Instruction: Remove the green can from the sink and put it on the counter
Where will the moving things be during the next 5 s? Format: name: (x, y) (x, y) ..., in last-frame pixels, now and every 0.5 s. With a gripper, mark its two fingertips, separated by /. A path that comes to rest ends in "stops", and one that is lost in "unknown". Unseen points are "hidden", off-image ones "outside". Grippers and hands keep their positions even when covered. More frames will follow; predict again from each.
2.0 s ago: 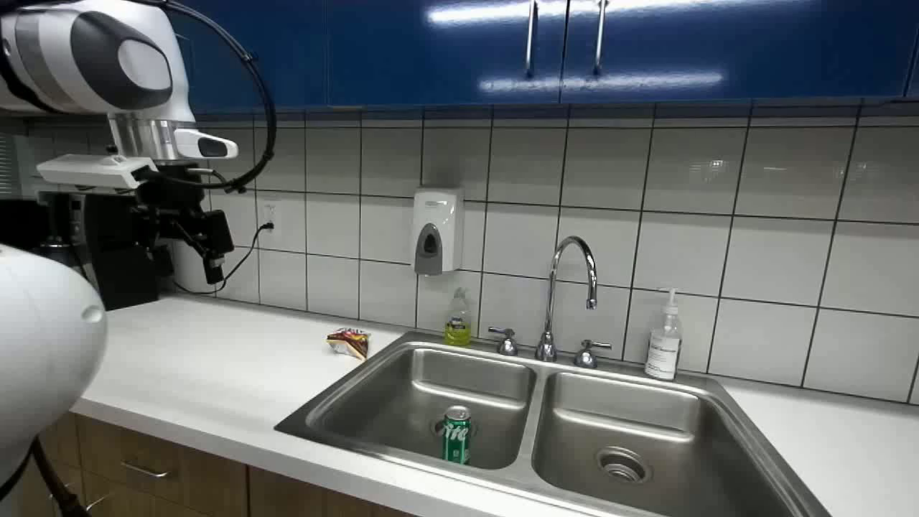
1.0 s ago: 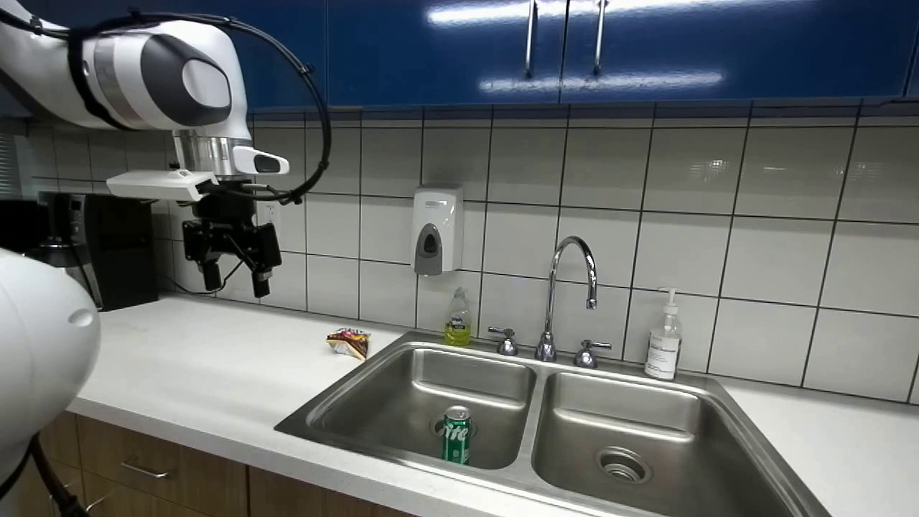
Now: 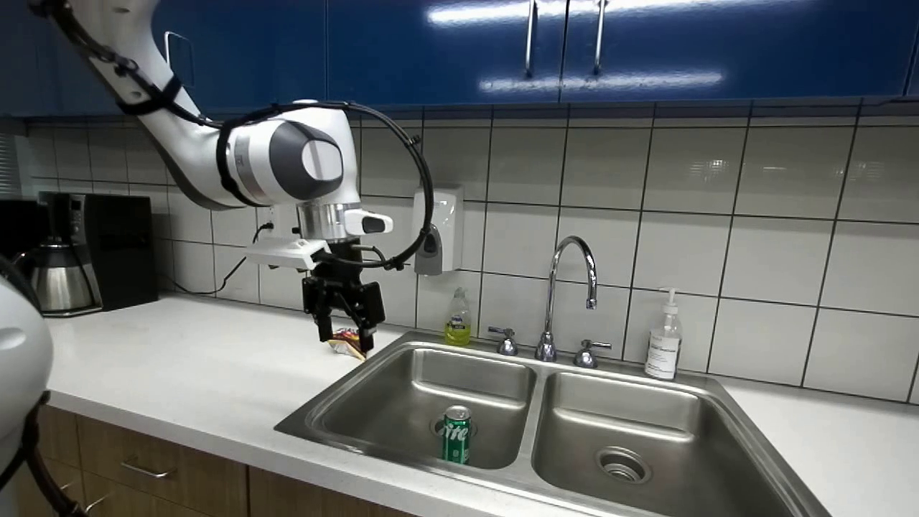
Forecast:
gripper: (367, 349)/(327, 341) (397, 378)/(359, 367) (427, 391)/(391, 380) (440, 398)/(406, 384) (456, 405)/(422, 391) (459, 413)/(426, 399) (468, 419)/(435, 404) stops

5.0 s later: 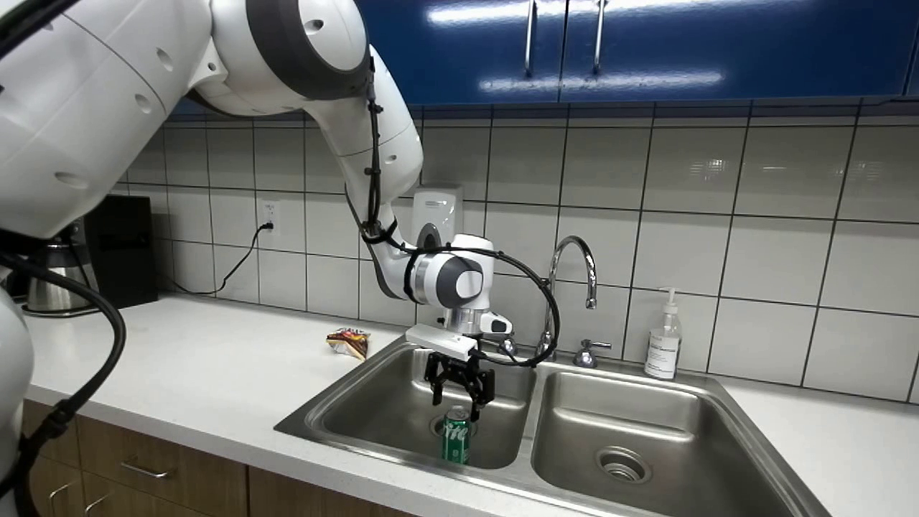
green soda can: (457, 437) (457, 437) (457, 437) (457, 437) (457, 437) (456, 436) (455, 436) (454, 435) (449, 431) (449, 418) (453, 403)
gripper: (473, 421)/(437, 407) (474, 421)/(437, 407) (475, 425)/(438, 411) (472, 432)/(436, 418) (469, 430)/(433, 416) (470, 431)/(434, 417) (466, 433)/(439, 423) (465, 434)/(441, 425) (461, 431)/(437, 423) (461, 415)/(437, 409) (466, 399)/(441, 393)

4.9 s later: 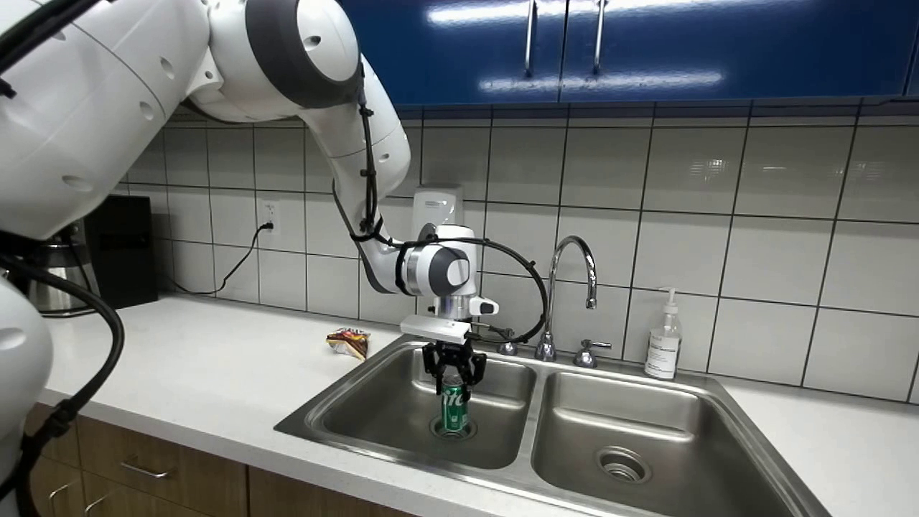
green soda can: (454, 405) (451, 387) (448, 369) (436, 357) (412, 350) (383, 347) (354, 345) (326, 345) (307, 351) stops
gripper: (465, 401)/(441, 395) (464, 384)/(439, 380) (460, 366)/(435, 363) (450, 355)/(424, 353) (424, 344)/(398, 344) (392, 335)/(365, 336) (368, 333)/(340, 336) (338, 335)/(309, 340) (320, 340)/(291, 346) stops

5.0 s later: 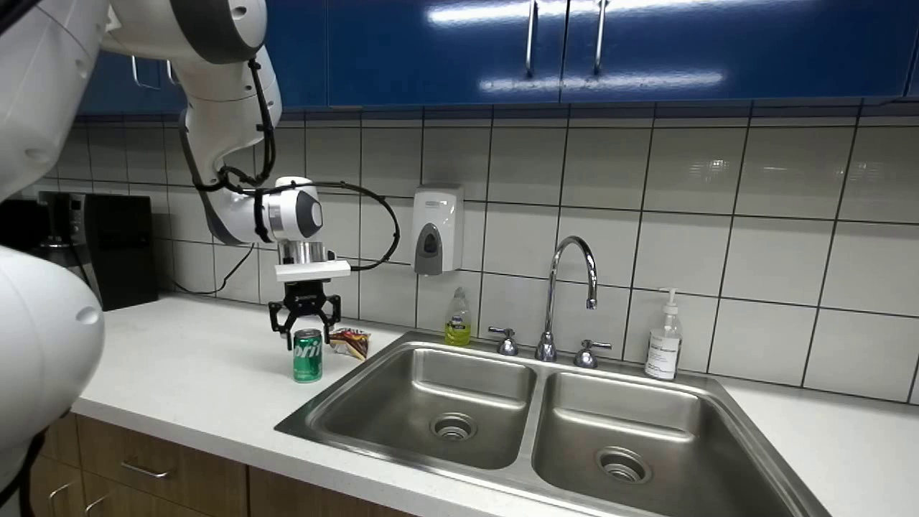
gripper: (325, 343)/(292, 349) (333, 334)/(292, 342) (335, 325)/(295, 333) (339, 319)/(297, 328) (352, 315)/(309, 322) (373, 315)/(330, 317) (393, 323)/(352, 322) (395, 337)/(353, 332) (386, 348)/(345, 341) (380, 354)/(339, 346) (379, 357)/(337, 349)

